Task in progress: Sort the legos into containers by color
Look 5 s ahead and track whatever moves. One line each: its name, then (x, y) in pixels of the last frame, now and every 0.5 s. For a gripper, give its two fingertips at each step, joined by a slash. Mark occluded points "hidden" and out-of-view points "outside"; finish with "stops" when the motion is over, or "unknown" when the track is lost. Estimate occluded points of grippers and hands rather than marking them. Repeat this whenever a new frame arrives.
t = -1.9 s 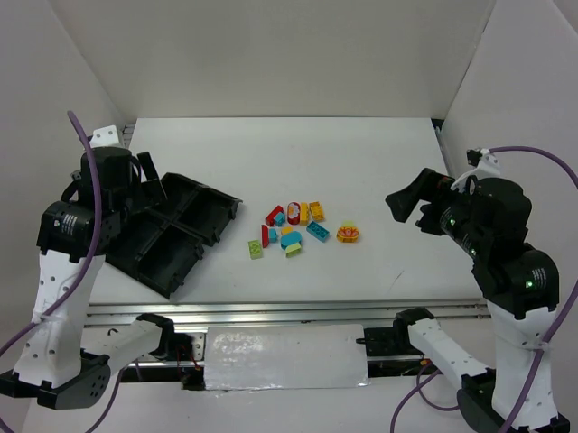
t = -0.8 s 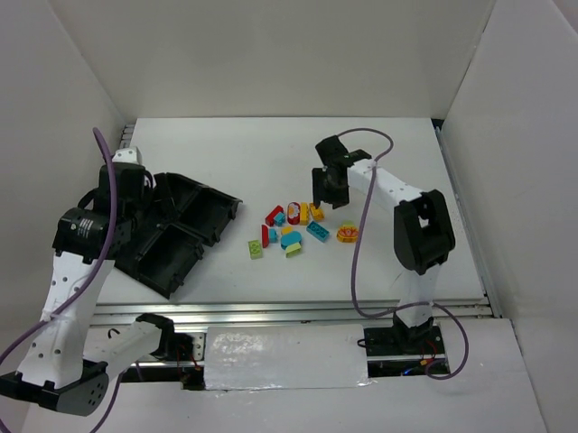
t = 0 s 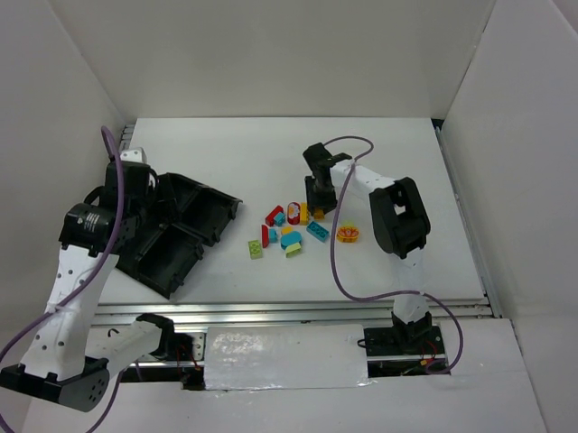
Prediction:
yellow brick with black stripes: (318, 210) (321, 200) (274, 205) (235, 210) (221, 213) (223, 214) (210, 201) (200, 193) (204, 208) (209, 216) (210, 218)
robot's left gripper: (136, 219)/(173, 211) (155, 215)/(190, 208) (206, 194)/(230, 184) (210, 194)/(229, 186) (217, 197)/(227, 193) (221, 197)/(229, 194) (216, 194)/(225, 191) (187, 185)/(199, 179) (187, 192)/(201, 186) (180, 186)/(205, 174) (170, 197)/(200, 184)
robot's right gripper: (312, 214)/(324, 213) (316, 202)/(326, 201) (273, 199)/(280, 199) (223, 212)/(225, 212) (216, 212)/(214, 213) (219, 212)/(217, 213) (224, 209)/(223, 210) (284, 186)/(303, 194) (321, 213)/(348, 221) (318, 215)/(342, 221) (293, 209)/(321, 212)

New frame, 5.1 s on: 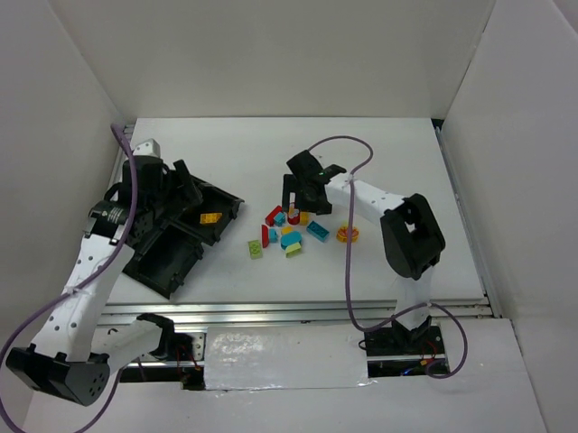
red oval brick with flower print: (294, 213) (296, 213) (295, 205) (283, 204) (278, 208) (279, 209) (281, 212) (283, 219) (285, 221) (275, 215) (217, 180)
long yellow brick: (303, 213) (307, 213) (306, 205) hidden hidden (293, 210) (293, 210) (297, 218) (300, 220) (304, 219) (317, 210)
robot's left gripper: (168, 204)/(199, 192) (166, 217)/(198, 208) (192, 214)/(220, 205) (249, 204)/(266, 192) (271, 212)/(284, 204) (275, 212)/(283, 208) (278, 210)/(284, 211) (283, 215)/(285, 219) (287, 217)/(287, 221) (287, 216)/(288, 219) (209, 178)/(219, 174)
robot's right gripper: (289, 211)/(317, 213) (290, 217)/(315, 217) (293, 211)/(314, 211) (278, 211)/(298, 208) (271, 219)/(291, 215) (266, 219)/(293, 214) (305, 213)/(326, 210) (307, 222)/(309, 214) (301, 220)/(300, 214) (297, 216)/(296, 212) (312, 205)/(316, 204)

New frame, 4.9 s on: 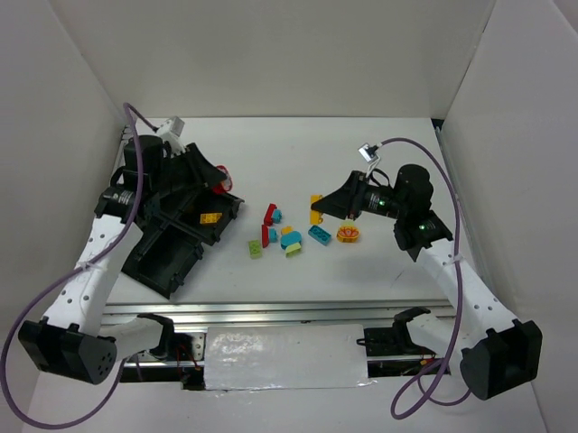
red oval brick with flower print: (220, 180) (187, 185) (175, 189) (169, 196) (167, 198) hidden hidden hidden (167, 198) stops
long yellow brick: (316, 209) (320, 217) (320, 223) (269, 219) (215, 202) hidden hidden hidden hidden hidden (202, 226)
lime green rectangular brick: (256, 249) (256, 249) (256, 249) (256, 249) (256, 249) (256, 249) (256, 249) (256, 249) (256, 249) (252, 249) (233, 230)
robot's left gripper: (216, 178)/(226, 175) (157, 188)/(167, 181) (149, 191)/(171, 176) (144, 180)/(171, 159) (148, 226)/(176, 208) (142, 228)/(173, 211) (160, 223)/(191, 210) (214, 233)/(242, 227) (235, 248)/(258, 245) (245, 249)/(257, 247) (231, 222)/(243, 218)
robot's right gripper: (312, 205)/(315, 203) (318, 214)/(323, 214) (316, 218)/(321, 217) (263, 215)/(272, 218) (208, 198)/(217, 202) (187, 187)/(212, 197) (239, 178)/(267, 187) (310, 209)/(340, 219) (335, 220)/(365, 230) (337, 227)/(367, 235) (332, 228)/(362, 234)

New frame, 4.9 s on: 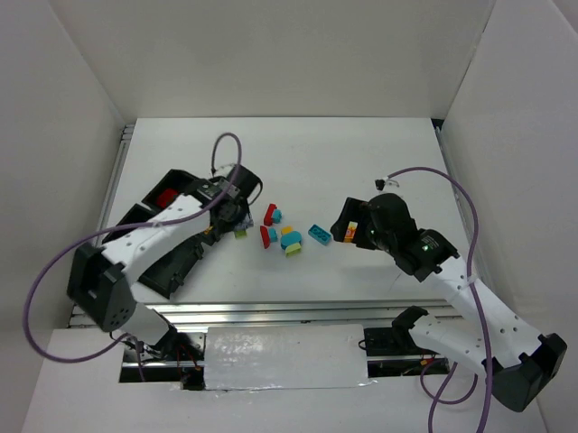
lime green rectangular brick: (239, 229) (181, 240) (174, 251) (176, 246) hidden hidden hidden hidden hidden (175, 244) (175, 244)
teal oval brick: (291, 240) (291, 240) (291, 240) (291, 240) (291, 240) (291, 240) hidden hidden hidden (305, 245) (309, 245)
small yellow brick: (287, 230) (287, 230) (287, 230) (287, 230) hidden hidden hidden hidden hidden (308, 233) hidden
robot's left gripper: (233, 228)/(245, 225) (141, 234)/(151, 225) (146, 253)/(171, 233) (186, 224)/(216, 213) (264, 245)/(290, 242) (276, 247)/(304, 238) (275, 256)/(299, 247) (281, 254)/(296, 249) (281, 260)/(298, 261) (291, 251)/(306, 260) (296, 249)/(310, 261)
robot's right gripper: (333, 228)/(363, 234) (321, 227)/(349, 232) (313, 228)/(341, 232) (316, 225)/(344, 232) (339, 216)/(368, 228) (344, 226)/(372, 236) (345, 231)/(374, 239) (344, 232)/(373, 240) (343, 226)/(371, 237) (319, 217)/(340, 230) (306, 231)/(324, 239)

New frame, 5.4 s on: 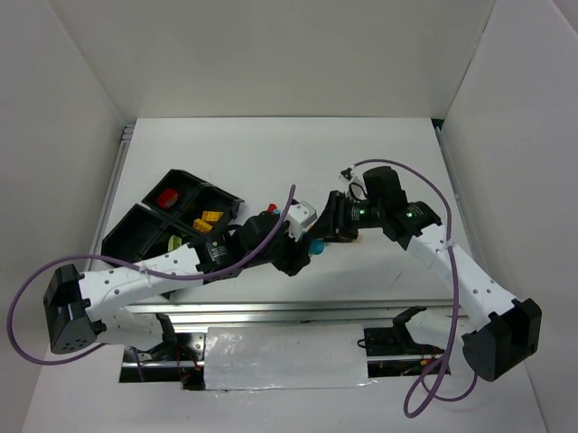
teal oval brick: (312, 245) (306, 224) (306, 211) (308, 205) (310, 206) (306, 210) (304, 215) (299, 217) (252, 204) (202, 196) (206, 205)
small yellow brick: hidden (312, 207) (316, 200) (320, 193) (322, 193) (317, 197) (320, 203) (326, 198) (292, 187) (225, 192) hidden
pale green sloped brick: hidden hidden hidden (293, 212) (298, 217) (294, 220) (292, 224) (286, 226) (245, 216) (200, 210) (204, 220)
robot's left gripper: (296, 248)/(310, 260) (286, 225)/(312, 244) (281, 214)/(303, 220) (284, 210)/(300, 216) (306, 207)/(310, 209) (302, 208)/(307, 211) (301, 217)/(305, 220) (296, 216)/(301, 219) (260, 191)/(269, 193) (195, 201)/(207, 196) (200, 208)/(212, 206)
robot's right gripper: (306, 235)/(314, 238) (302, 219)/(308, 221) (309, 199)/(312, 197) (312, 197)/(311, 194) (314, 198)/(311, 195) (316, 203)/(311, 195) (315, 199)/(313, 196) (325, 192)/(325, 189) (306, 172)/(311, 177) (221, 184)/(229, 189) (202, 186)/(219, 195)

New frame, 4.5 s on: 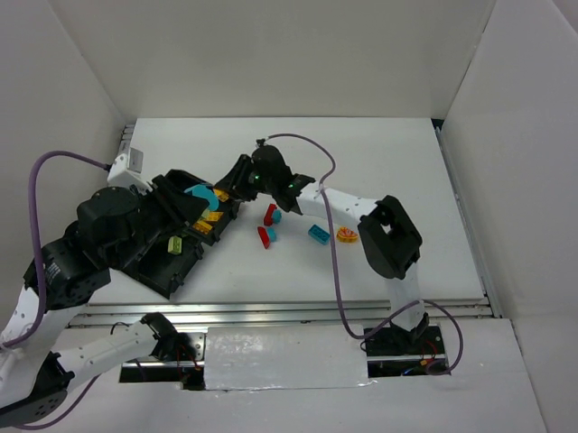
teal oval brick: (202, 198) (207, 206) (235, 213) (275, 216) (277, 216) (274, 221) (273, 219) (273, 219) (276, 217) (296, 195) (313, 187)
small yellow brick: (221, 193) hidden (210, 211) hidden hidden hidden hidden hidden hidden hidden (210, 211)
pale green sloped brick: (201, 212) (204, 221) (227, 227) (262, 227) (264, 228) (260, 233) (261, 231) (262, 231) (261, 225) (259, 219) (204, 241)
robot's left gripper: (196, 204)/(208, 199) (202, 209)/(213, 207) (230, 214)/(238, 218) (271, 214)/(275, 220) (275, 215)/(278, 221) (273, 219)/(276, 226) (270, 216)/(275, 221) (268, 213)/(277, 223) (267, 215)/(273, 222) (267, 213)/(273, 219) (194, 218)/(207, 212)
robot's right gripper: (217, 186)/(225, 190) (198, 183)/(219, 193) (261, 166)/(265, 179) (307, 219)/(291, 202) (292, 219)/(284, 204) (288, 226)/(277, 214) (276, 223)/(270, 219) (276, 224)/(270, 219) (279, 217)/(274, 212) (291, 204)/(287, 200) (316, 186)/(318, 184)

